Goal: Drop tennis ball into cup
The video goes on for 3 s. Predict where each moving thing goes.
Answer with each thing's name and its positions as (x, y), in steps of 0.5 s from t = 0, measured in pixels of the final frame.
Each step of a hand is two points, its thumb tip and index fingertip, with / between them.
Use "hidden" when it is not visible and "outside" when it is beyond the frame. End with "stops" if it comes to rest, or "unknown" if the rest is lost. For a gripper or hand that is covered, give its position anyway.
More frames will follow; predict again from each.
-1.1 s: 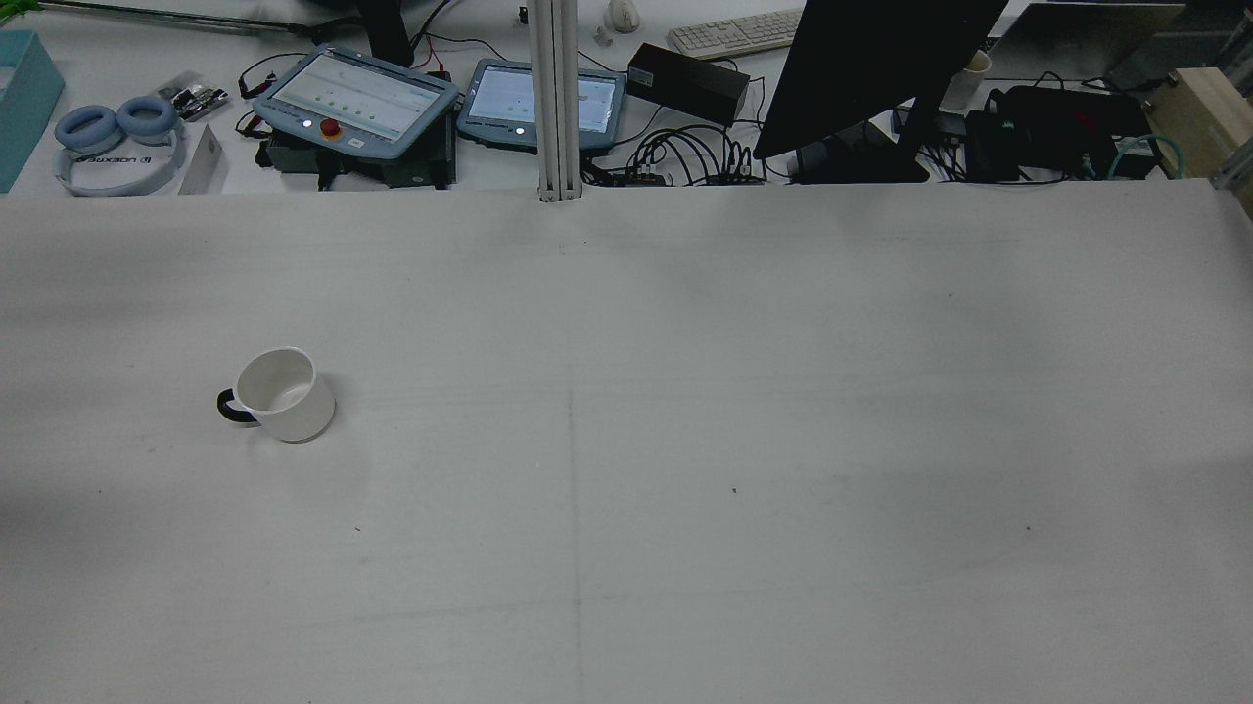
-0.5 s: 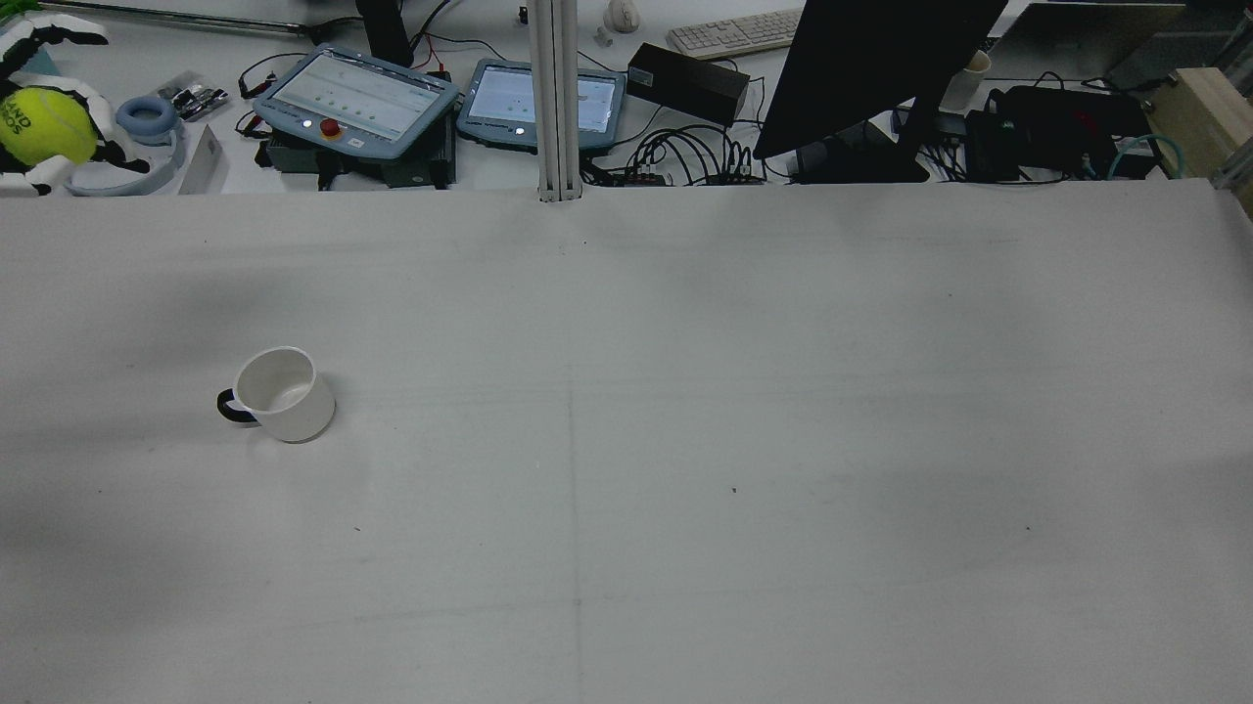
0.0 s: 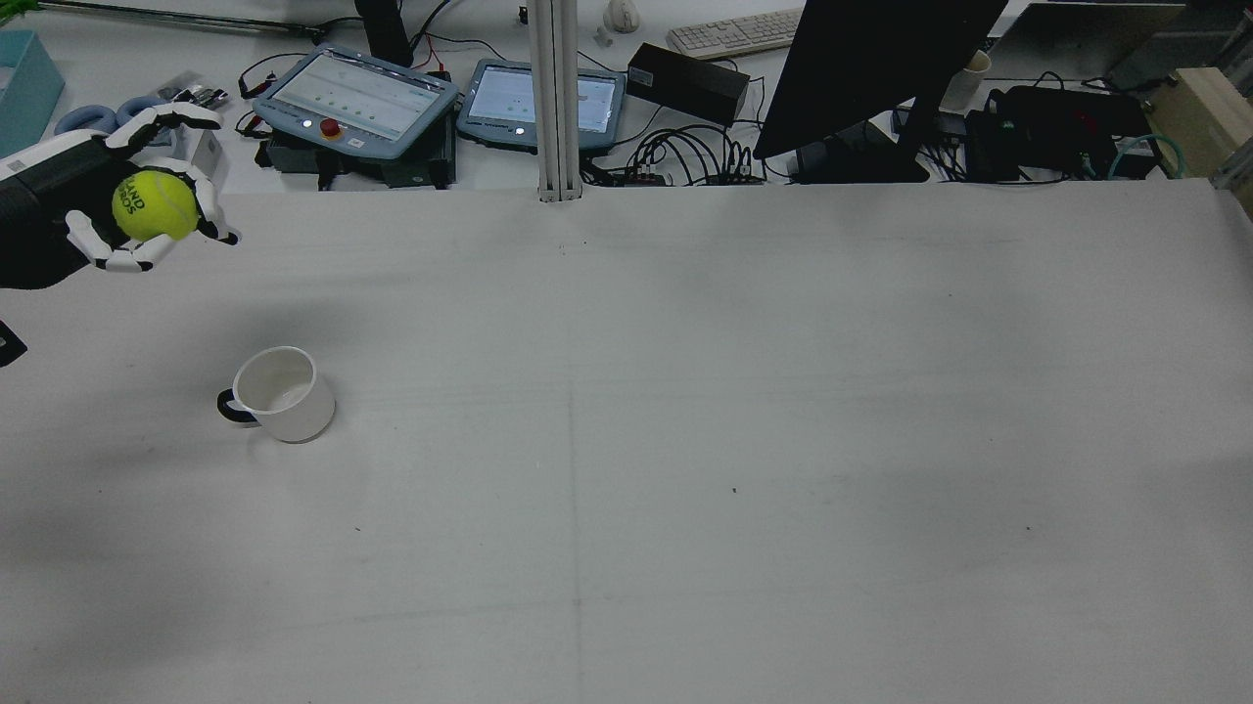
yellow tennis ball: (155, 207) (181, 255) (206, 302) (255, 363) (287, 390) stops
five-fingered robot hand: (149, 266)/(237, 241) (181, 304)/(258, 278) (215, 337)/(279, 310) (235, 329)/(294, 281) (182, 275)/(242, 223) outside outside

